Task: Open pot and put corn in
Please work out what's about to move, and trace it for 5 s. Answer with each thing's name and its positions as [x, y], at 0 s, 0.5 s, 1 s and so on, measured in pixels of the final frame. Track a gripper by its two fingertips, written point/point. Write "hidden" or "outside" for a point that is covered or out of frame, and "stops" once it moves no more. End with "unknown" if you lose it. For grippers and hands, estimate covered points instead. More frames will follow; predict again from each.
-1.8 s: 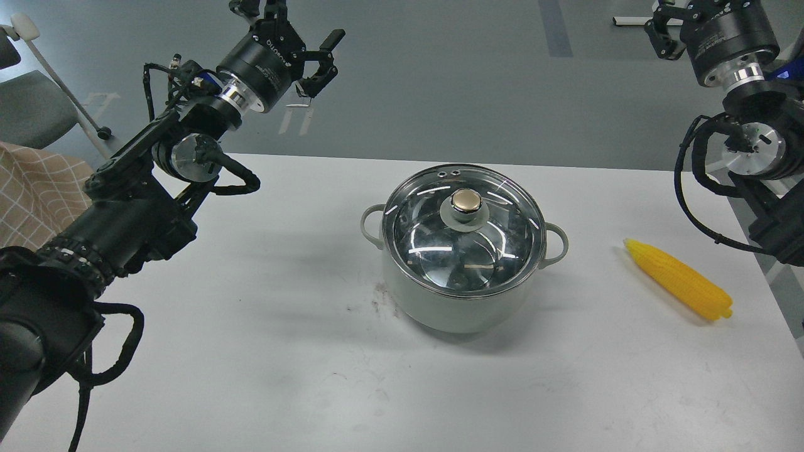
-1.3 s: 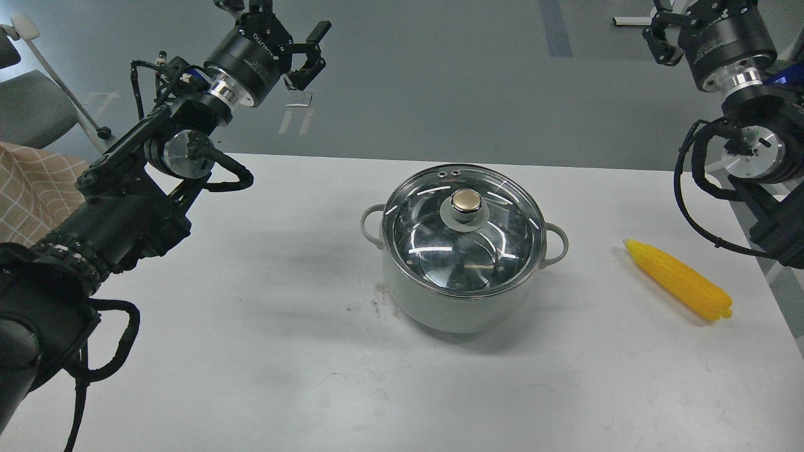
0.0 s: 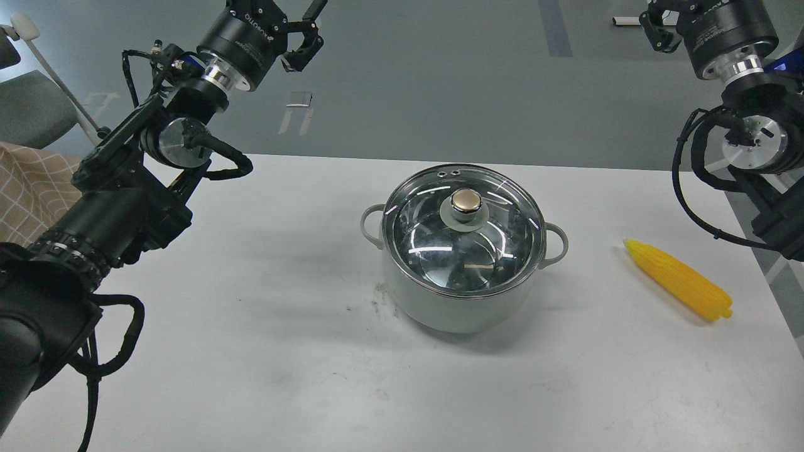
glass pot lid with brass knob: [464, 230] [464, 230] [464, 230] [464, 230] [464, 230] [464, 230] [464, 230] [465, 229] [449, 190] [371, 172] [266, 229]
robot's left gripper: outside outside outside/[308, 2] outside [528, 144]/[493, 92] [518, 204]/[490, 157] [486, 216]/[460, 176] [479, 209]/[466, 190] [482, 183]/[478, 176] [331, 126]/[327, 118] [247, 192]/[243, 186]
robot's right gripper: outside outside outside/[663, 6] outside/[674, 32] [759, 9]/[703, 61] [759, 21]/[704, 72] [756, 25]/[701, 76] [757, 26]/[703, 77] [756, 29]/[702, 79] [753, 29]/[699, 79] [746, 39]/[694, 88]

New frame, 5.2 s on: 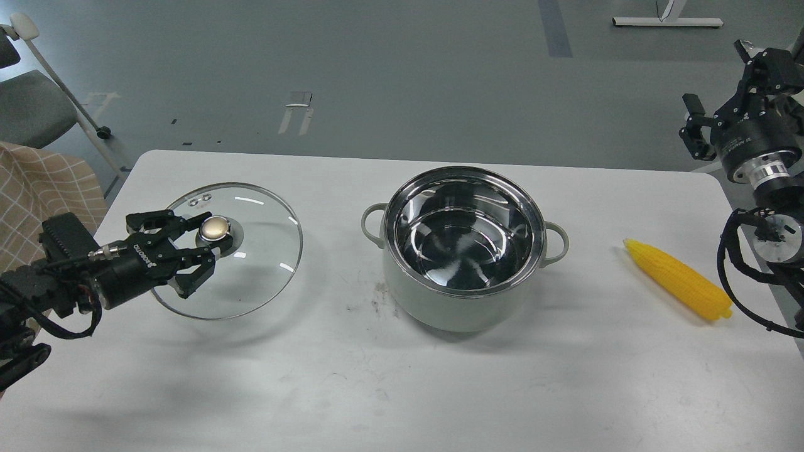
glass pot lid with brass knob: [226, 251] [210, 279] [211, 281] stops
yellow corn cob: [680, 279] [680, 279] [680, 279] [680, 279] [680, 279] [680, 279] [680, 279] [679, 279] [676, 276] [662, 253] [580, 188]
robot's left gripper: [231, 223]/[226, 218] [213, 259]/[203, 251] [215, 265]/[200, 254] [219, 275]/[182, 248] [191, 105]/[158, 107] outside outside outside outside stops
robot's right gripper: [744, 43]/[692, 92] [737, 47]/[686, 95] [735, 50]/[685, 98] [735, 51]/[684, 99] [730, 31]/[691, 84] [712, 146]/[752, 150] [720, 266]/[768, 242] [693, 292]/[727, 272] [691, 291]/[697, 287] [688, 267]/[694, 263] [654, 160]/[661, 155]

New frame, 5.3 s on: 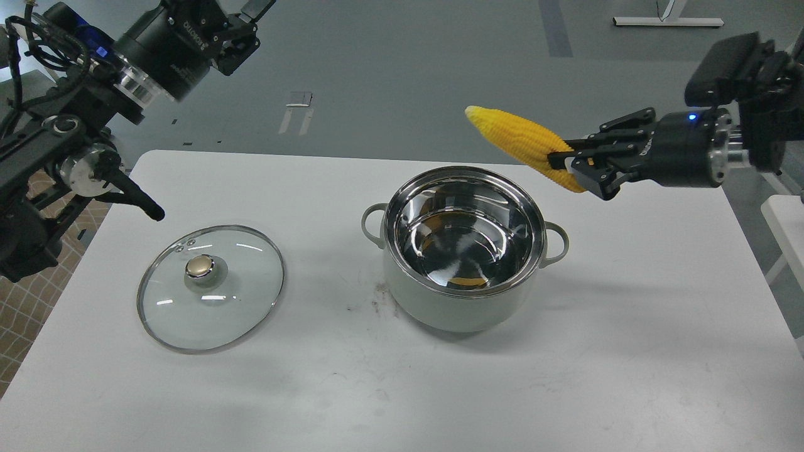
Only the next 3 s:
yellow corn cob: [528, 147] [478, 192] [454, 224] [461, 242] [464, 249] stops
robot's left gripper: outside outside outside outside outside outside outside/[314, 6]
robot's right gripper: [562, 160]/[568, 153] [492, 222]/[498, 213] [474, 242]/[488, 222] [472, 247]/[495, 216] [472, 79]/[511, 61] outside outside

